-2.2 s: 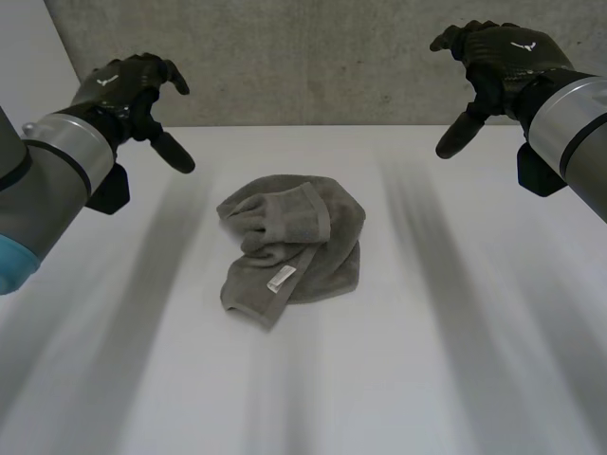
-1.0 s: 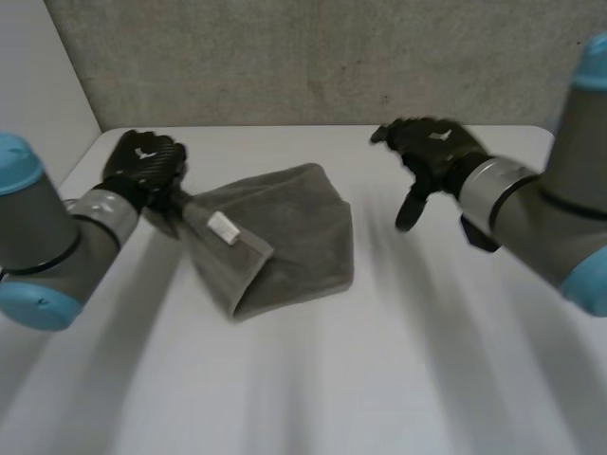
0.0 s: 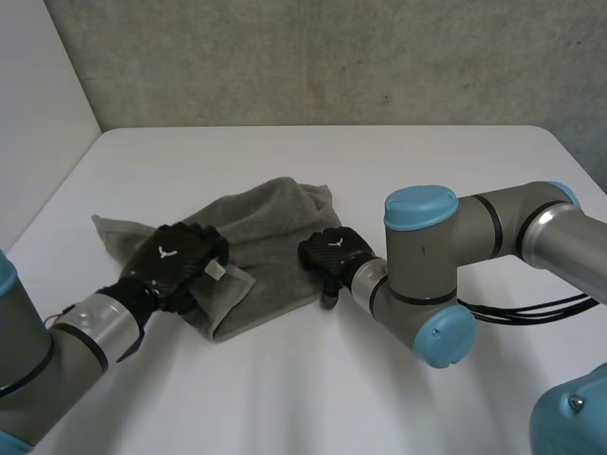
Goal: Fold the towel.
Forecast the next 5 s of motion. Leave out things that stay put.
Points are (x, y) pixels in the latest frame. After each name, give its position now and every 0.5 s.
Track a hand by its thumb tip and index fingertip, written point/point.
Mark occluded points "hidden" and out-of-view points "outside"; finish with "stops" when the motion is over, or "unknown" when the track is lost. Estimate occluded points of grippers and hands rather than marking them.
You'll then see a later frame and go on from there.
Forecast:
gray towel: (232, 254) (232, 254) (230, 250) (227, 245) (230, 209) (269, 214) (318, 298) (315, 301) (308, 294) (305, 83) (307, 190)
left hand: (201, 320)/(224, 263) (218, 341)/(245, 284) (218, 334)/(243, 286) (213, 319)/(234, 283) (196, 211)/(210, 179) (185, 117)/(191, 87) (191, 215)/(197, 190) (178, 233)/(183, 207) (174, 229)/(176, 205) outside (178, 263)/(182, 227)
right hand: (327, 305)/(303, 264) (323, 287)/(303, 256) (323, 279)/(305, 250) (323, 265)/(307, 239) (352, 186)/(334, 163) (384, 122)/(366, 96) (380, 245)/(352, 202) (398, 323)/(357, 274) (410, 320)/(377, 287) (417, 4)/(403, 0) (416, 177)/(398, 169)

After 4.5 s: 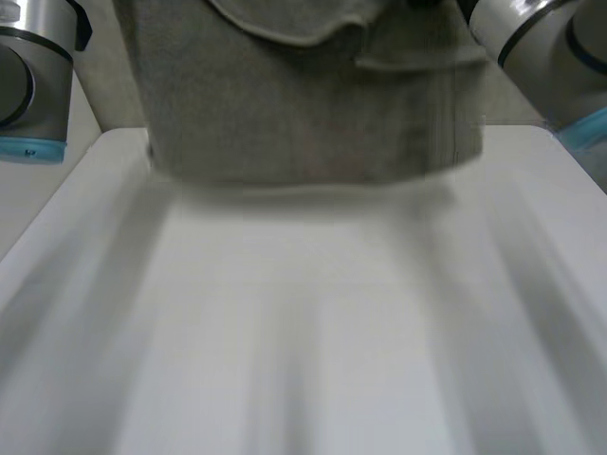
gray towel: (305, 83) (307, 190) (308, 234) (307, 238) (306, 242) (306, 242) (306, 242) (306, 242) (306, 242) (306, 242) (314, 230)
left hand: outside (178, 263)/(182, 227) (185, 270)/(193, 234) (197, 283)/(212, 245) (209, 296)/(231, 257) (197, 290)/(218, 256) (185, 285)/(205, 255) (198, 290)/(218, 262) (220, 301)/(235, 278) (222, 298)/(235, 279) (203, 252)/(215, 234)
right hand: (417, 4)/(403, 0) (416, 177)/(398, 169) (420, 264)/(397, 245) (427, 294)/(400, 258) (433, 324)/(403, 271) (439, 310)/(413, 265) (445, 296)/(424, 258) (448, 291)/(427, 257) (448, 294)/(427, 260) (448, 294)/(427, 260) (457, 259)/(436, 228)

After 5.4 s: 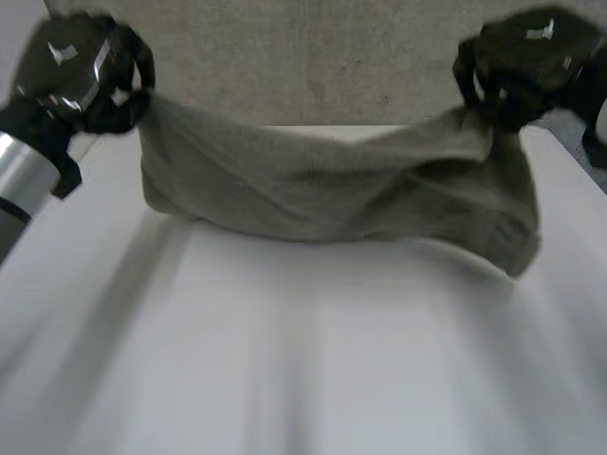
gray towel: (343, 185) (320, 171) (237, 133) (245, 168) (182, 192) (163, 213) (157, 214) (152, 209) (289, 106) (307, 148) (309, 176)
left hand: (143, 102)/(149, 85) (150, 80)/(156, 55) (140, 78)/(149, 56) (144, 206)/(154, 183) (87, 115)/(108, 78) (78, 96)/(101, 62) (63, 97)/(84, 63) (56, 93)/(78, 58) outside (130, 61)/(145, 36) (153, 140)/(166, 118)
right hand: (493, 121)/(471, 102) (440, 93)/(421, 64) (413, 102)/(389, 78) (407, 225)/(371, 175) (356, 250)/(326, 192) (300, 266)/(281, 210) (305, 268)/(287, 216) (284, 235)/(271, 207) outside (439, 68)/(423, 36) (435, 151)/(415, 125)

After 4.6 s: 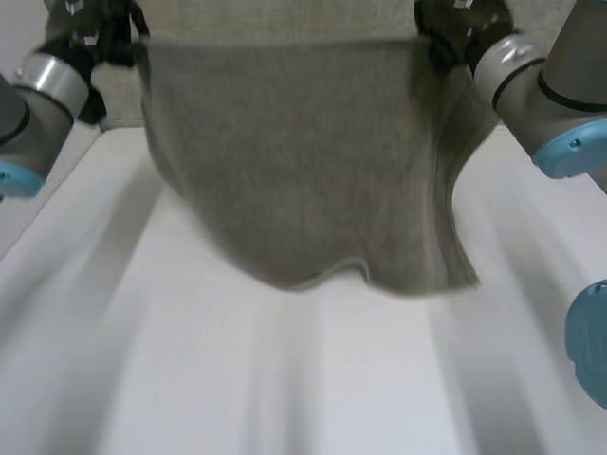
gray towel: (311, 156) (309, 181) (304, 201) (301, 217) (311, 225) (316, 229) (321, 233) (321, 236) stops
left hand: (130, 61)/(145, 36) (158, 160)/(171, 139) (155, 187)/(167, 170) (146, 172)/(158, 158) (186, 178)/(195, 161) (182, 189)/(188, 157) (177, 200)/(180, 152) (176, 208)/(177, 154) (178, 213)/(178, 159) (180, 216)/(180, 161) (181, 219)/(181, 163)
right hand: (439, 68)/(423, 36) (434, 172)/(413, 148) (451, 206)/(428, 186) (471, 197)/(447, 176) (444, 198)/(418, 171) (449, 186)/(427, 165) (455, 174)/(436, 158) (445, 158)/(422, 114) (438, 163)/(410, 94) (451, 202)/(424, 148) (464, 241)/(439, 201)

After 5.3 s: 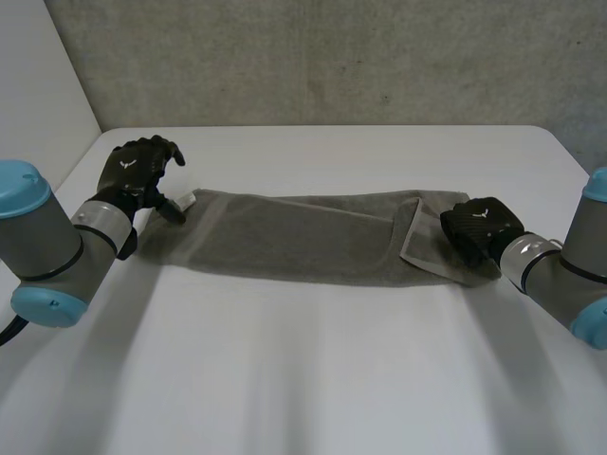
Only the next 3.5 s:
gray towel: (321, 238) (321, 238) (323, 230) (325, 223) (321, 230) stops
left hand: (182, 221)/(182, 164) (183, 221)/(183, 164) (182, 220)/(181, 162) (181, 221)/(181, 164) (179, 226)/(181, 169) (172, 235)/(178, 181) (165, 247)/(175, 206) (165, 253)/(172, 233)
right hand: (471, 264)/(448, 233) (465, 278)/(443, 243) (477, 231)/(462, 207) (490, 187)/(481, 153) (480, 232)/(468, 180) (473, 260)/(452, 204) (471, 272)/(448, 215) (469, 274)/(447, 216)

